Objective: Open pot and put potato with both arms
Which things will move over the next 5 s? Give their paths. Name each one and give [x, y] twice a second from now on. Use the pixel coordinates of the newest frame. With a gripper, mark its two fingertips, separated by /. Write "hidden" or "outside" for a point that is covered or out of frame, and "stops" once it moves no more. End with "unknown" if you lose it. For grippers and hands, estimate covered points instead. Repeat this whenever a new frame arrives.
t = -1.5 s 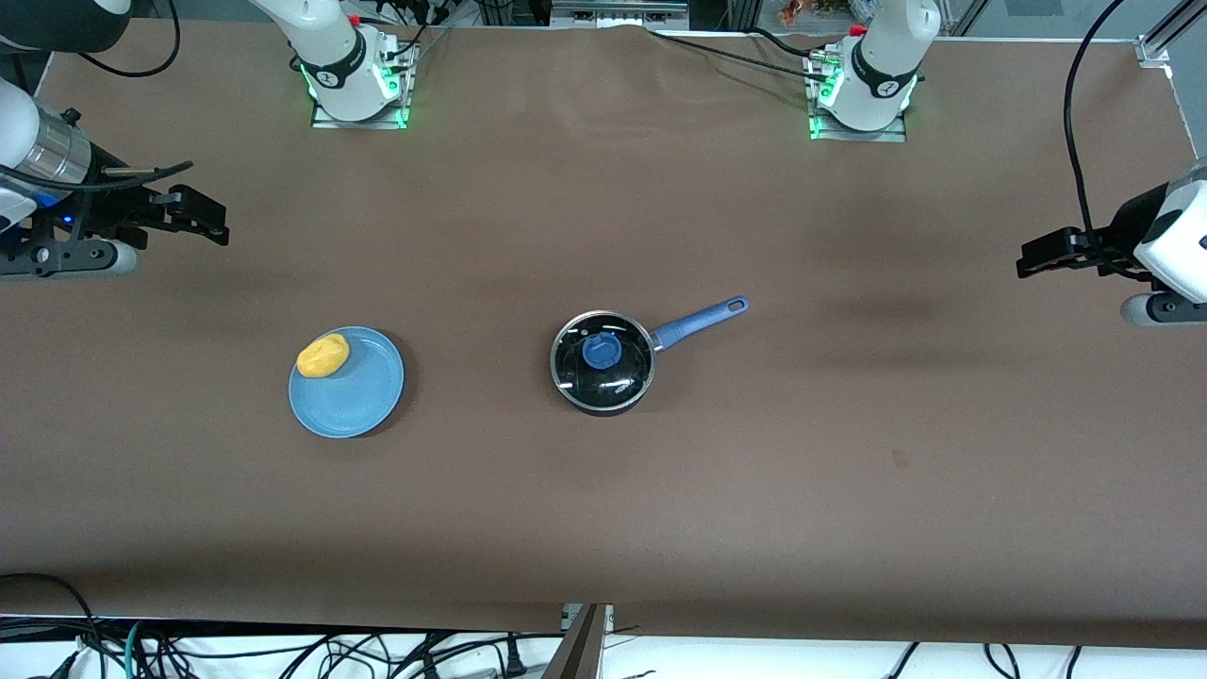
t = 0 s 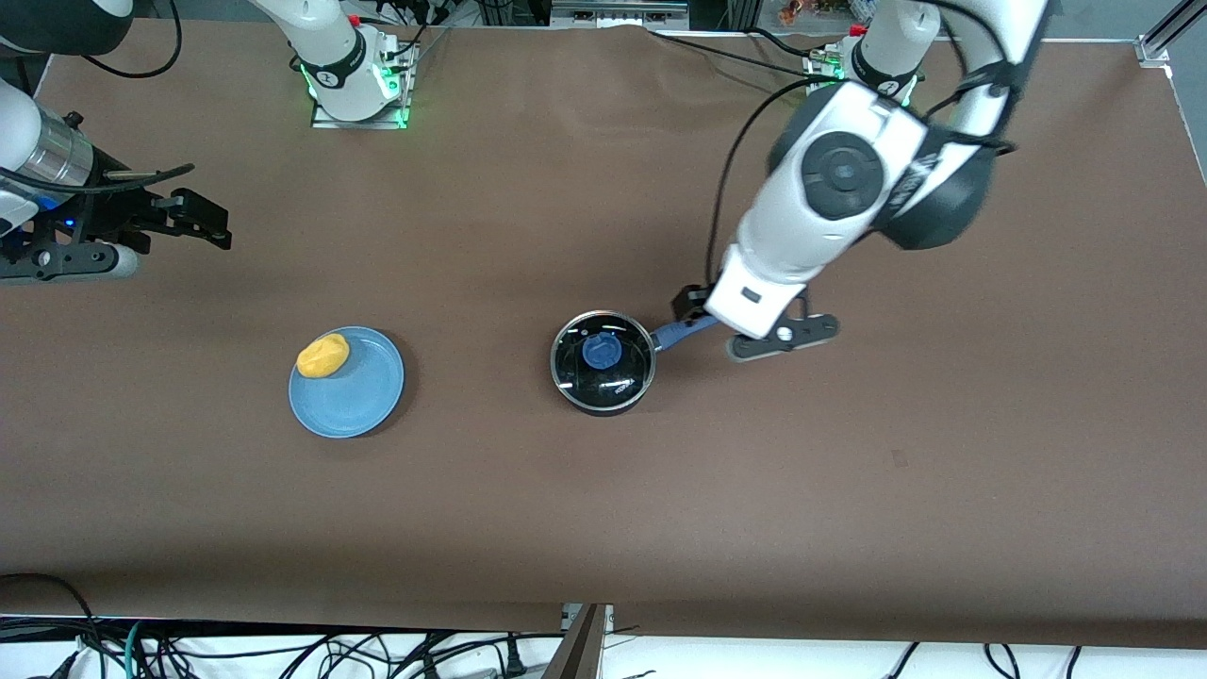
glass lid with blue knob: [603, 360] [603, 360] [603, 360] [603, 360] [603, 360] [603, 360] [603, 361] [617, 373] [690, 392] [819, 406] [916, 405]
robot's left gripper: [690, 319]/[750, 305] [605, 333]/[659, 315] [574, 345]/[626, 327] [571, 345]/[621, 327] [571, 346]/[620, 328] [573, 351]/[618, 335] [580, 351]/[613, 338] [585, 356]/[620, 343] [669, 387]/[709, 379] [810, 397]/[851, 399] [908, 386]/[946, 395]
robot's right gripper: [150, 246]/[224, 243] [153, 247]/[226, 243] [149, 247]/[223, 244] [150, 251]/[223, 247] [165, 263]/[236, 259] [187, 279]/[254, 277] [181, 282]/[248, 280] [202, 308]/[264, 307] [248, 347]/[299, 356] [281, 350]/[326, 366] [294, 348]/[335, 366]

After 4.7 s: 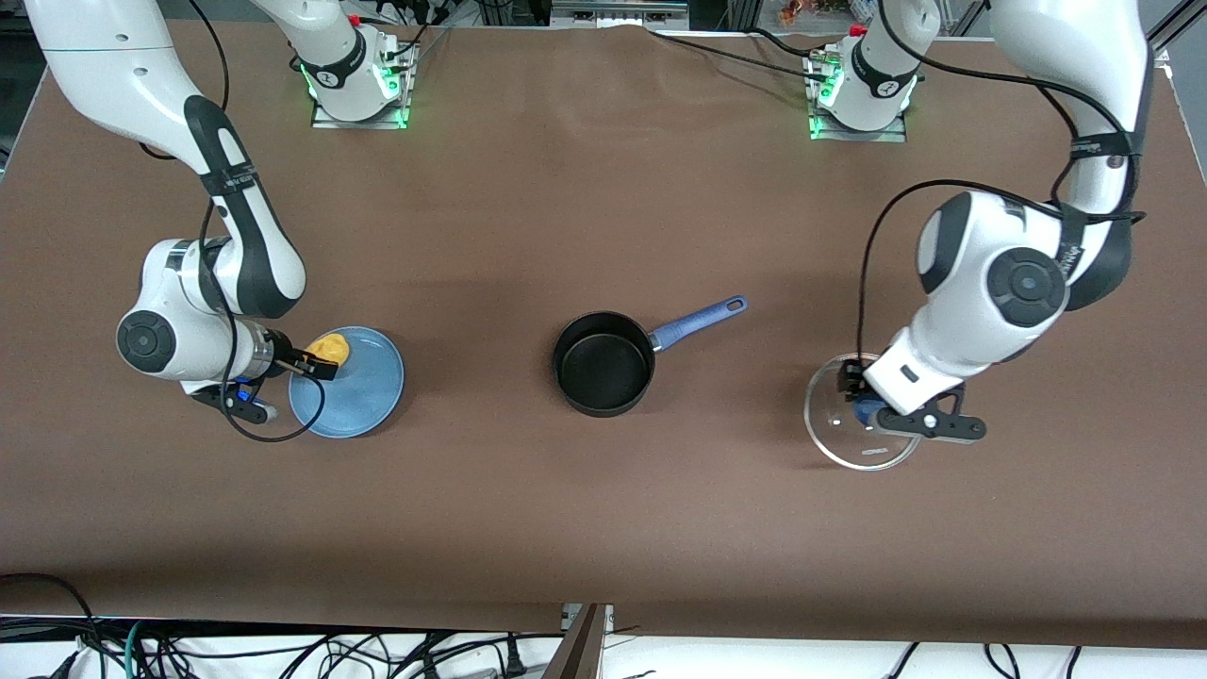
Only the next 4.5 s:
glass lid with blue knob: [864, 411] [944, 402] [953, 397] [961, 392] [969, 387] stops
yellow potato: [323, 355] [323, 351] [409, 351] [497, 352] [584, 353] [594, 363] [601, 375] [608, 383] stops
robot's left gripper: [847, 395]/[887, 400] [935, 383]/[972, 395] [971, 366]/[1002, 381] [960, 366]/[1000, 385] [982, 363]/[1033, 381] [993, 326]/[1059, 336] [1029, 263]/[1103, 271] [1026, 267]/[1099, 276] stops
robot's right gripper: [286, 348]/[330, 366] [300, 350]/[334, 365] [319, 359]/[351, 373] [407, 349]/[443, 363] [574, 336]/[609, 351] [575, 345]/[623, 365] [475, 359]/[527, 383] [314, 324]/[377, 335] [185, 237]/[254, 238] [132, 203]/[205, 199]

